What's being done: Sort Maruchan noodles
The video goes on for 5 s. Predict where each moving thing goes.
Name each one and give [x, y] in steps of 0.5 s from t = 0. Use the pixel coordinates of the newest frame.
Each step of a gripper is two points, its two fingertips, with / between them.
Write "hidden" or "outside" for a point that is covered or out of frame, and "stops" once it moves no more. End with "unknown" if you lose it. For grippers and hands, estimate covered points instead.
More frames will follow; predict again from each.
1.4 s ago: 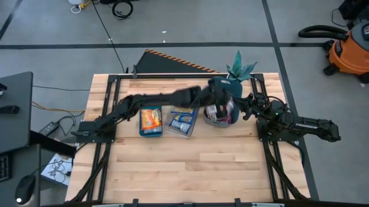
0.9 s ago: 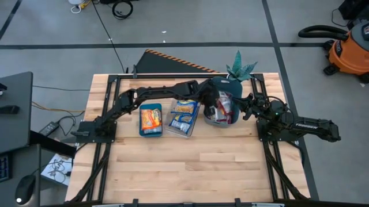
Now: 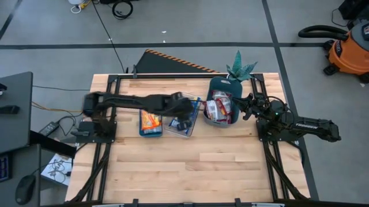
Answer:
left gripper: [192, 122]/[184, 128] [170, 119]/[169, 124] [159, 119]/[159, 124] [153, 119]/[154, 124] [148, 115]/[148, 120] [142, 122]/[142, 125] [140, 126]/[140, 128] stops

